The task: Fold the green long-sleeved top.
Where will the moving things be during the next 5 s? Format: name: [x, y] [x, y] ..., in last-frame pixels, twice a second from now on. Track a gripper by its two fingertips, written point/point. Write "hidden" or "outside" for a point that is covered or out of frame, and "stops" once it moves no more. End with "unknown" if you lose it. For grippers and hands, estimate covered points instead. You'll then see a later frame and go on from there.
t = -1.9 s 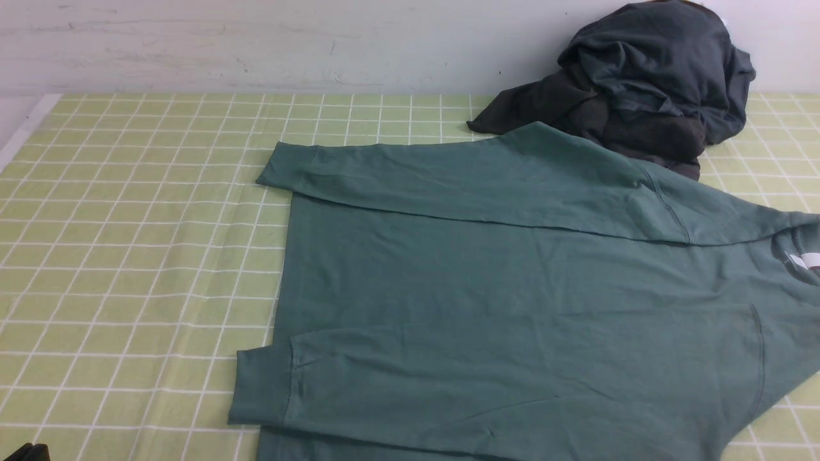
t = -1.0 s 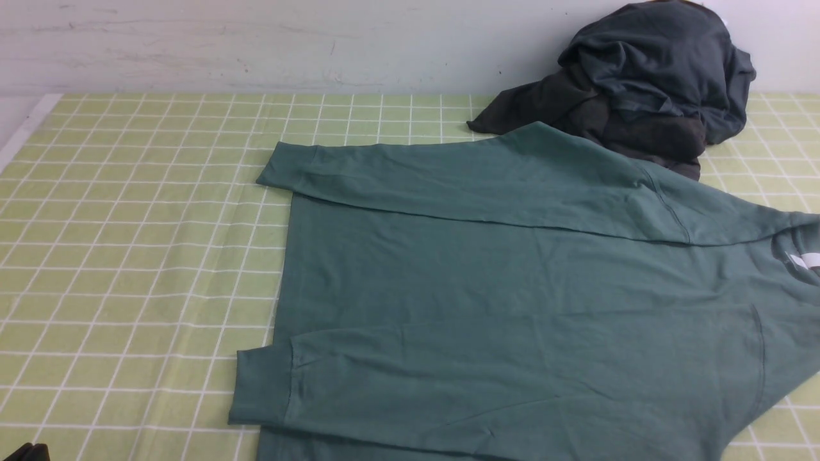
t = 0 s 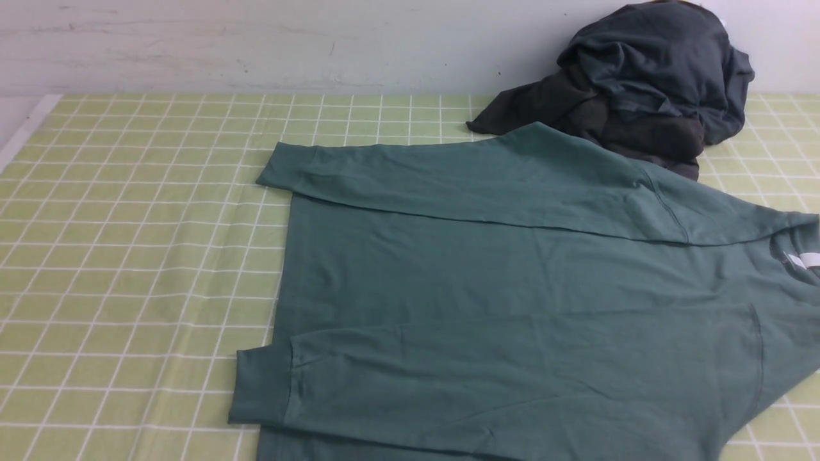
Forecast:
robot's left gripper: outside [198, 342]/[198, 342] [225, 341]/[253, 346] [279, 313]/[281, 313] [302, 143]/[304, 143] [265, 172]/[291, 177] [277, 170]/[287, 171] [317, 56]/[318, 56] [278, 285]/[281, 286] [243, 393]/[274, 408] outside
robot's right gripper: outside [780, 383]/[781, 383] [715, 369]/[716, 369] [708, 367]/[709, 367] [713, 368]/[713, 368] [713, 362]/[714, 361] [714, 357]/[714, 357] [715, 363]/[716, 363] [724, 354]/[725, 354] [718, 354]/[719, 354] [719, 346]/[719, 346]

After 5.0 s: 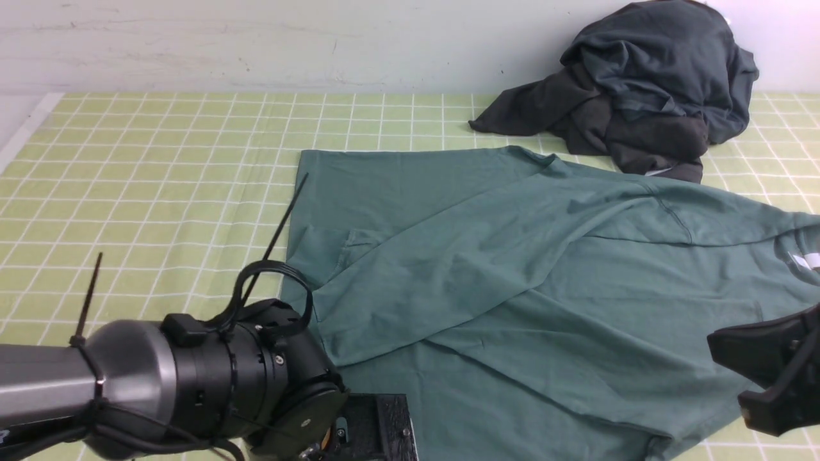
green long-sleeved top: [525, 309] [527, 305] [527, 297] [527, 297] [527, 297] [522, 279] [517, 256] [512, 239] [512, 240] [511, 224] [510, 204]
robot's left gripper: outside [295, 455]/[295, 456] [289, 414]/[289, 414] [296, 423]/[297, 423] [300, 422]/[300, 422] [285, 382]/[286, 383] [322, 145]/[324, 146] [332, 230]/[347, 237] [314, 297]/[326, 303] [307, 221]/[309, 222] [319, 85]/[321, 86]
robot's right gripper: [719, 346]/[719, 346] [714, 340]/[714, 340] [715, 307]/[726, 286] [780, 403]/[776, 375] [772, 395]/[770, 380] [784, 306]/[784, 304] [721, 167]/[721, 166] [717, 224]/[718, 223] [719, 228]/[719, 227] [720, 231]/[721, 230] [711, 167]/[711, 166]

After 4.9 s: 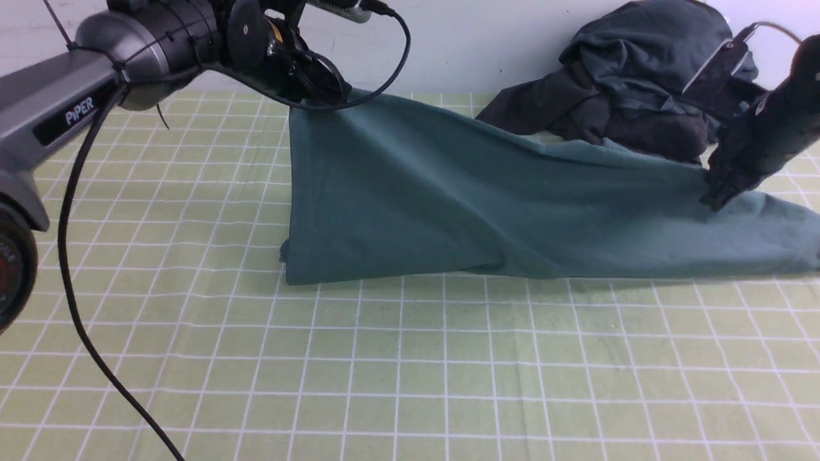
green long-sleeved top: [507, 202] [519, 210] [525, 214] [525, 214] [525, 214] [523, 214] [512, 217] [500, 220] [493, 222] stops
robot's left gripper: [313, 83]/[315, 84] [296, 109]/[308, 112] [307, 175]/[321, 178] [301, 244]/[301, 244] [250, 26]/[250, 26] [37, 121]/[37, 121] outside [22, 428]/[22, 428] [32, 398]/[32, 398] stops
robot's right gripper: [716, 186]/[717, 185] [686, 147]/[702, 137] [769, 229]/[783, 228] outside [803, 235]/outside outside [672, 19]/[673, 19] [377, 146]/[399, 138] [416, 194]/[421, 192] [384, 198]/[393, 194] [405, 233]/[418, 224]

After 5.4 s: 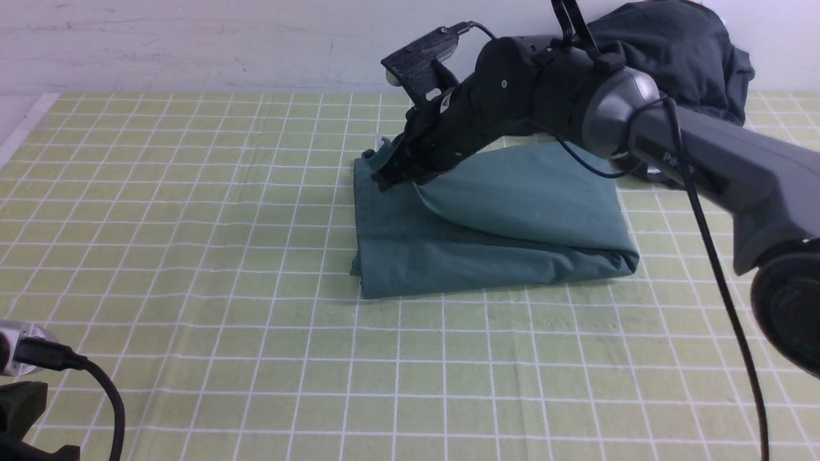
robot's left gripper: [34, 395]/[34, 395] [31, 393]/[31, 393] [1, 382]/[2, 382] outside outside outside outside outside outside [5, 439]/[6, 439] [23, 451]/[23, 451]
robot's right gripper: [394, 175]/[396, 173] [360, 208]/[379, 194] [360, 219]/[361, 219] [379, 98]/[379, 98] outside outside [795, 435]/[795, 435] outside outside stops

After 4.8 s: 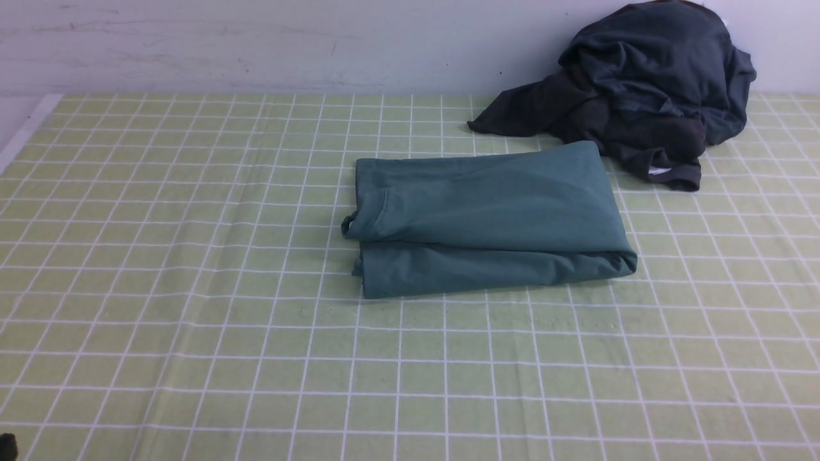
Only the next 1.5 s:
robot's left gripper: [1, 447]/[1, 447] [35, 458]/[36, 458] stops

